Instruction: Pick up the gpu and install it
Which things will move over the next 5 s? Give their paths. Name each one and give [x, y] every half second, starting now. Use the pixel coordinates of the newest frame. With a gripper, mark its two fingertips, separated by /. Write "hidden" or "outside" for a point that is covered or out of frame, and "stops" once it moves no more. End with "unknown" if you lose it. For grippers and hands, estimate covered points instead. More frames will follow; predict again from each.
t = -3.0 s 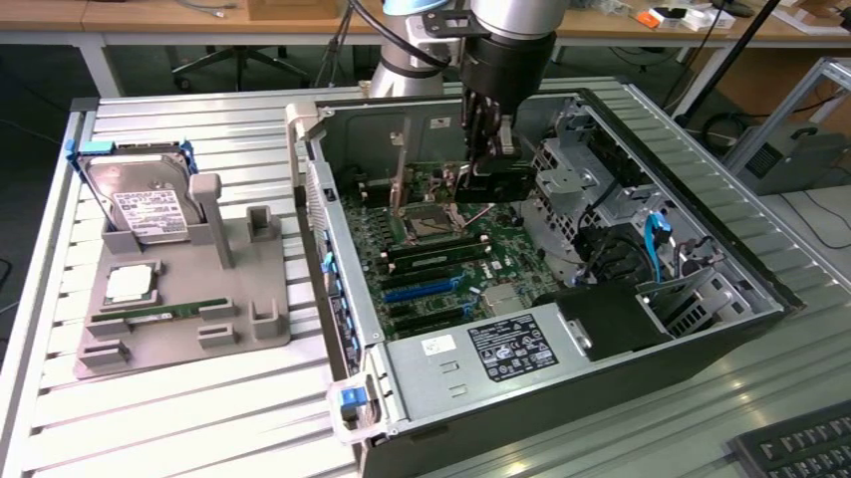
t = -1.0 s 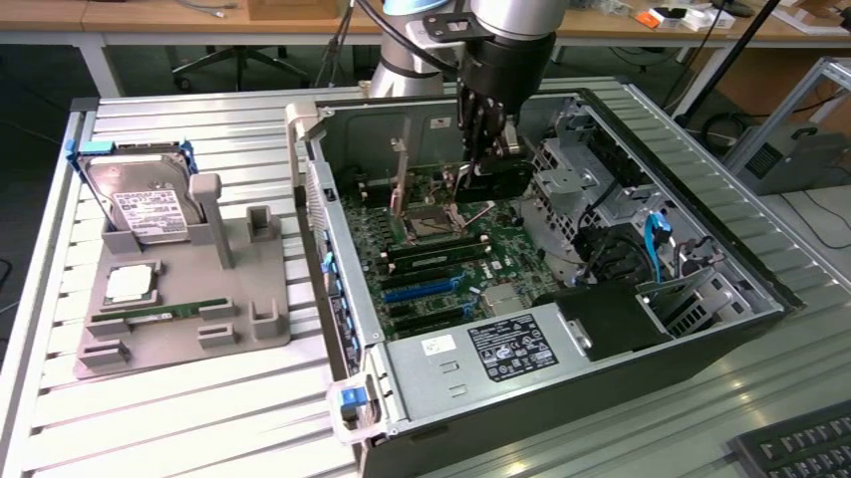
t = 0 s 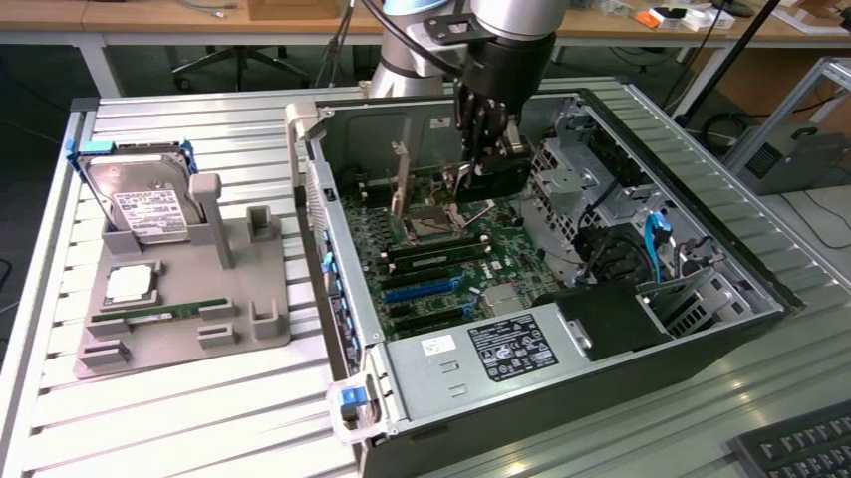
black robot gripper: [485, 173]/[477, 165] [485, 173]/[477, 165] [485, 173]/[477, 165] [485, 173]/[477, 165] [486, 174]/[478, 166] [488, 177]/[480, 169] [489, 180]/[481, 172] [490, 182]/[482, 174] [491, 184]/[483, 176] stops

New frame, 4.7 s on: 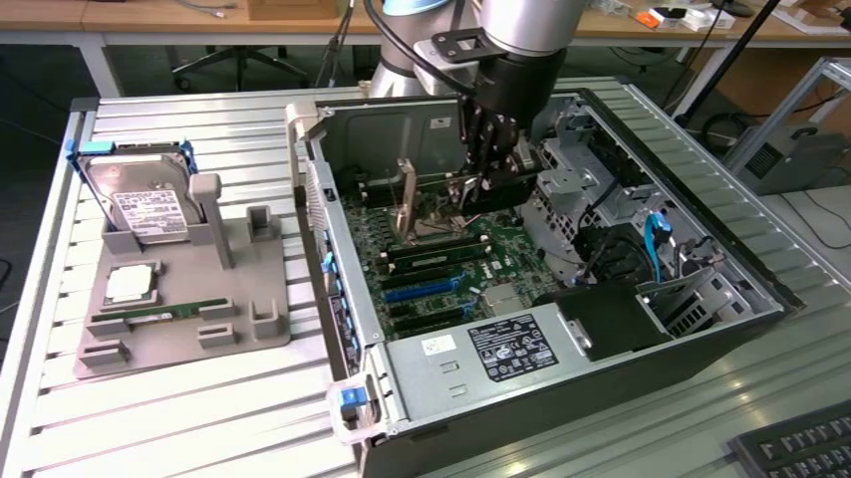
green graphics card with black cooler: [467, 198] [467, 200] [468, 202] [469, 204] [469, 205] [469, 207] [470, 209] stops
black robot gripper: [492, 187]/[484, 179] [493, 189]/[485, 181] [494, 191]/[486, 183] [495, 193]/[487, 185] [496, 195]/[488, 187] [497, 197]/[489, 189] [498, 198]/[490, 190] stops

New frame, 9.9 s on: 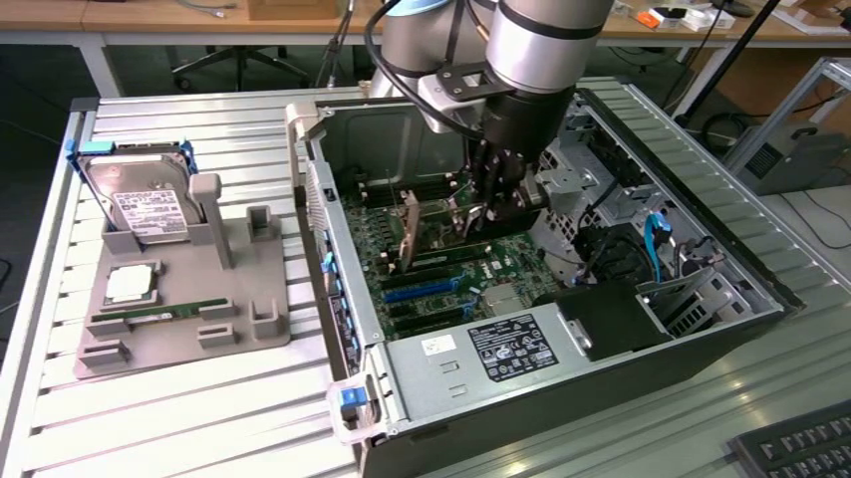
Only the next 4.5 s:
green graphics card with black cooler: [475, 228] [473, 231] [471, 233] [469, 235] [467, 237] [466, 239] [464, 240] [462, 241] stops
black robot gripper: [504, 218]/[496, 210] [502, 220]/[494, 212] [501, 223]/[493, 215] [499, 225]/[491, 217] [498, 228]/[490, 220] [496, 230]/[488, 222] [495, 232]/[487, 224] [492, 233]/[484, 225] stops

